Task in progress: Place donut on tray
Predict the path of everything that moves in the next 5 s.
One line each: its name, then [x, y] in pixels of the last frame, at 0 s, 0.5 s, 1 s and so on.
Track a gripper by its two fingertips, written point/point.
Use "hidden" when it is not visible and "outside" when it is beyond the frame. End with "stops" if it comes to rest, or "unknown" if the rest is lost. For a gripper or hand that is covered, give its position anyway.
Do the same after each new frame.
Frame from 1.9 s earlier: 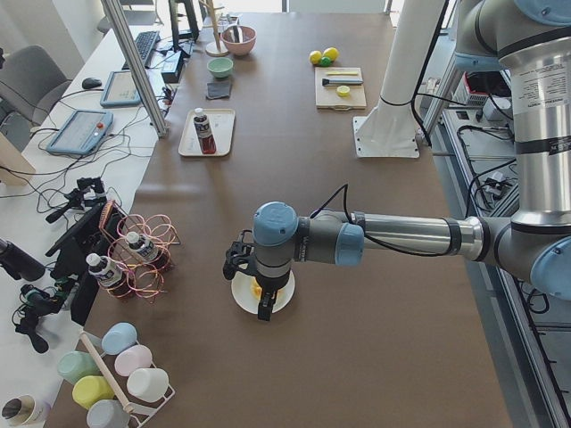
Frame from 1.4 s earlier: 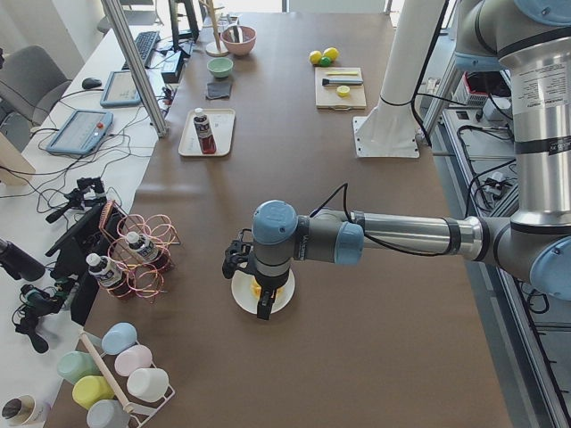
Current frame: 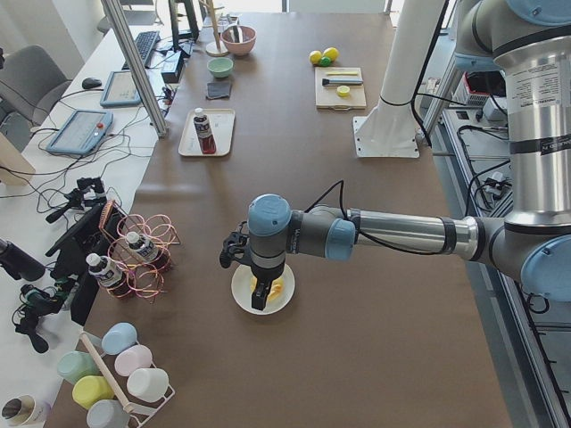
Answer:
round white plate: [263, 287] [263, 287] [263, 287] [263, 287] [263, 287] [262, 284] [261, 279] [255, 255] [249, 203] [253, 169] [259, 138]
yellow glazed donut: [267, 286] hidden hidden hidden hidden hidden hidden hidden [250, 193] [255, 168] [261, 139]
right gripper: [258, 309]/[260, 302] [253, 316]/[255, 308] [248, 324]/[251, 313] [244, 332]/[246, 318] [248, 328]/[250, 316] [252, 325]/[253, 317] [251, 319]/[252, 312] [245, 293]/[246, 287] [241, 240]/[242, 234] [251, 199]/[252, 194] [265, 161]/[265, 156]

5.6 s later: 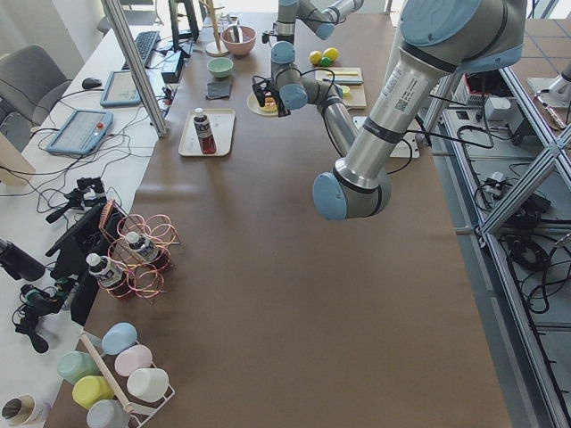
round white plate: [266, 103] [268, 100] [270, 98] [271, 97] [272, 96] [273, 95] [263, 98] [244, 102] [227, 107] [218, 112] [211, 117]
yellow glazed donut: [268, 103] [270, 101] [272, 98] [273, 97] [274, 96] [274, 95] [265, 98] [246, 102] [228, 107] [218, 112] [210, 117]
right gripper: [282, 116]/[280, 111] [285, 114]/[283, 110] [288, 112]/[286, 108] [289, 110]/[287, 106] [290, 108]/[287, 104] [292, 110]/[283, 101] [292, 116]/[280, 105] [288, 123]/[281, 114] [285, 129]/[281, 123] [285, 131]/[285, 126] [284, 132]/[287, 128]
left gripper: [278, 70]/[291, 70] [279, 75]/[292, 75] [280, 80]/[293, 80] [282, 82]/[291, 82] [284, 83]/[290, 83] [285, 84]/[289, 84] [275, 86]/[279, 86] [257, 89]/[260, 89] [240, 93]/[243, 92] [232, 100]/[234, 99] [224, 106]/[228, 105]

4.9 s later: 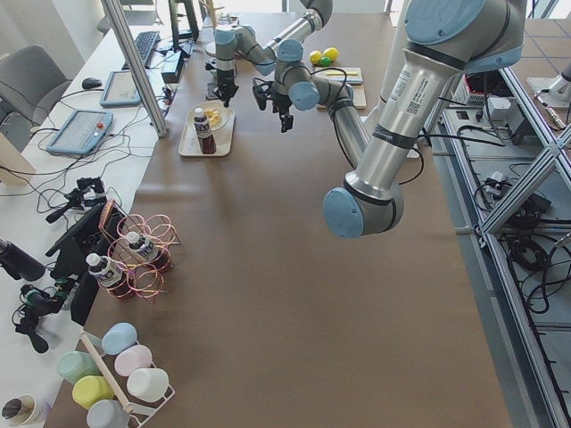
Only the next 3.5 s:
right gripper: [285, 132]/[287, 128] [283, 134]/[286, 129] [281, 135]/[286, 131] [270, 147]/[273, 143] [256, 162]/[257, 157] [248, 192]/[244, 187] [250, 229]/[248, 223] [255, 266]/[255, 260]
left gripper: [225, 106]/[227, 105] [219, 103]/[228, 102] [213, 100]/[228, 98] [226, 80]/[238, 77] [242, 56]/[250, 53] [256, 40]/[259, 37] outside outside

